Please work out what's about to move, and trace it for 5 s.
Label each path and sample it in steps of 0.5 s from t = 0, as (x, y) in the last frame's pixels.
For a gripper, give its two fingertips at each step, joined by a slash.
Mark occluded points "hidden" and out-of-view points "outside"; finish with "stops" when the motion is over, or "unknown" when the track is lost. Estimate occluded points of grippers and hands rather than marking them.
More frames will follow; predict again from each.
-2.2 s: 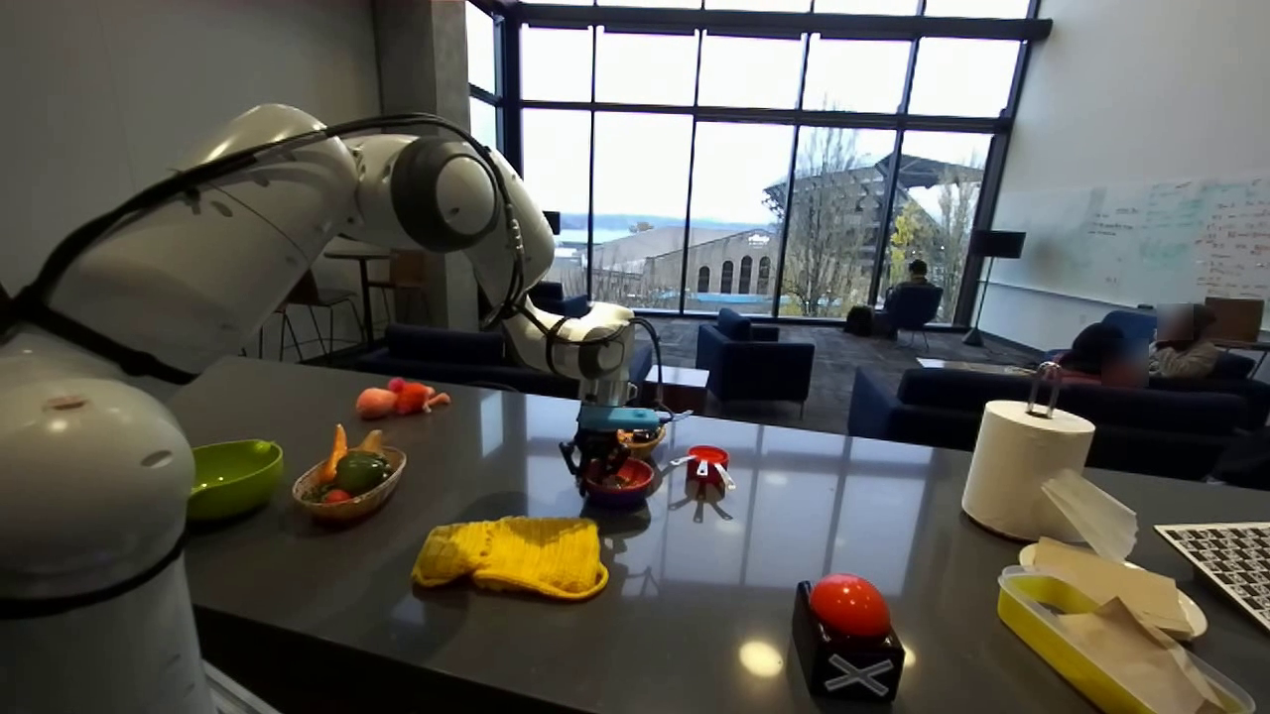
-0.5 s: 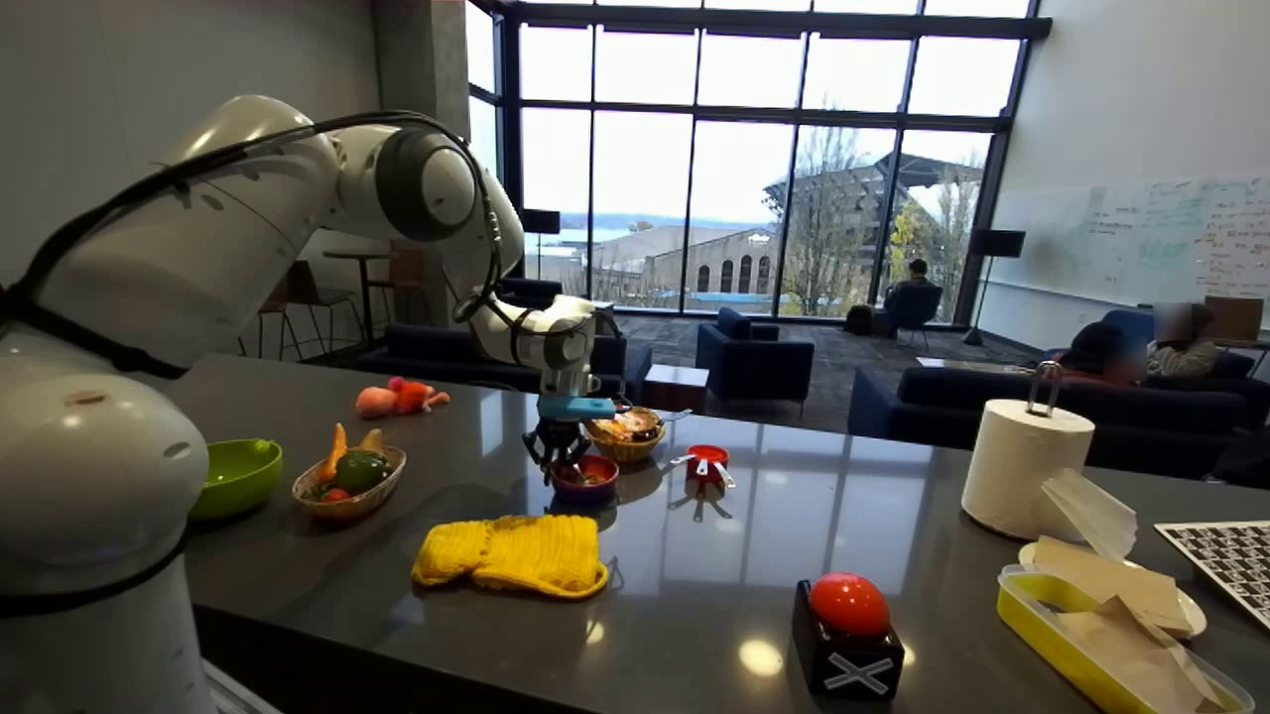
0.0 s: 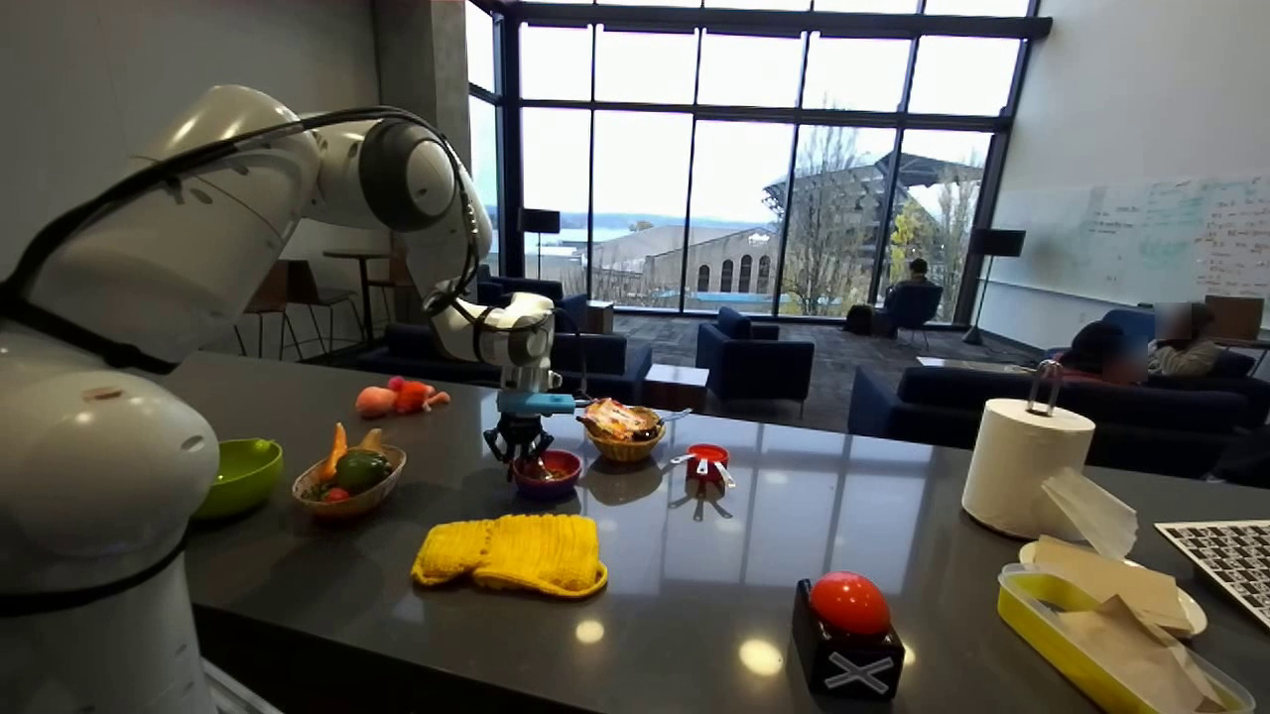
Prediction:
purple bowl with red interior: (546, 474) (525, 470) (504, 462) (493, 458) stops
robot gripper: (510, 478)/(520, 474) (490, 476)/(499, 472) (467, 469)/(477, 465) (457, 462)/(476, 457) (456, 455)/(489, 449) (455, 449)/(501, 441) (448, 424)/(500, 418) (452, 410)/(506, 407) (462, 417)/(515, 418) (485, 440)/(539, 445) (494, 460)/(550, 469)

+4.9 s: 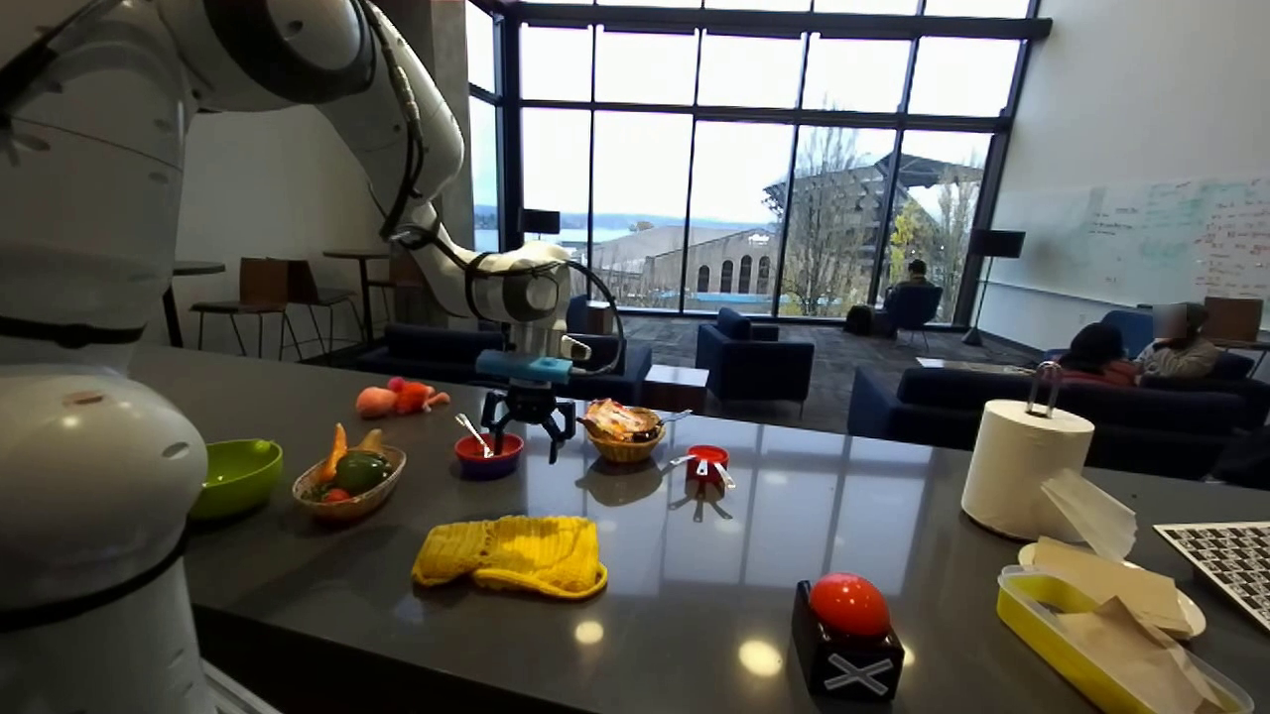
yellow knitted cloth: (512, 555) (512, 555) (512, 555) (512, 555) (512, 555) (512, 555) (515, 552) (519, 542) (554, 504) (600, 478) (625, 479)
robot gripper: (496, 456)/(552, 464) (487, 471)/(544, 483) (475, 508)/(535, 513) (485, 534)/(547, 538) (497, 547)/(558, 551) (493, 551)/(545, 557) (514, 537)/(541, 543) (522, 514)/(537, 517) (554, 466)/(565, 468) (598, 434)/(608, 436) (622, 432)/(638, 434)

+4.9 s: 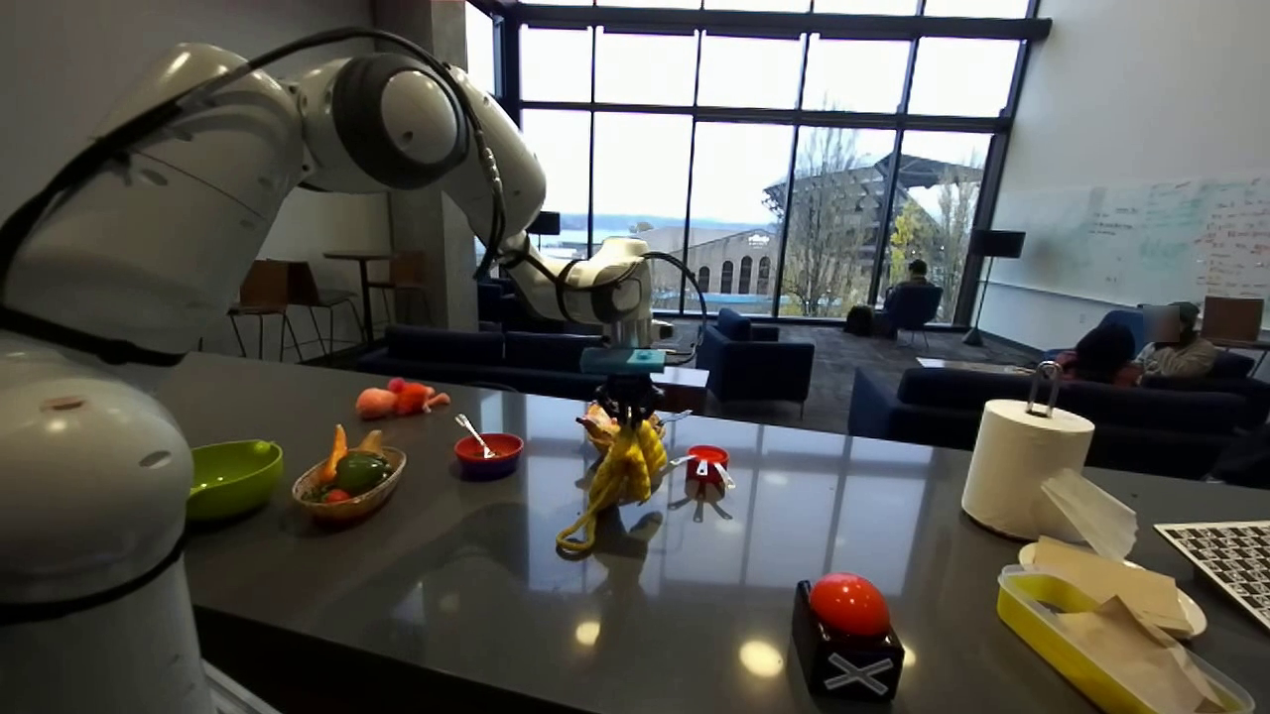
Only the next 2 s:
robot gripper: (623, 430)/(635, 432) (619, 438)/(648, 440) (577, 429)/(619, 435) (535, 424)/(585, 433) (508, 428)/(558, 438)

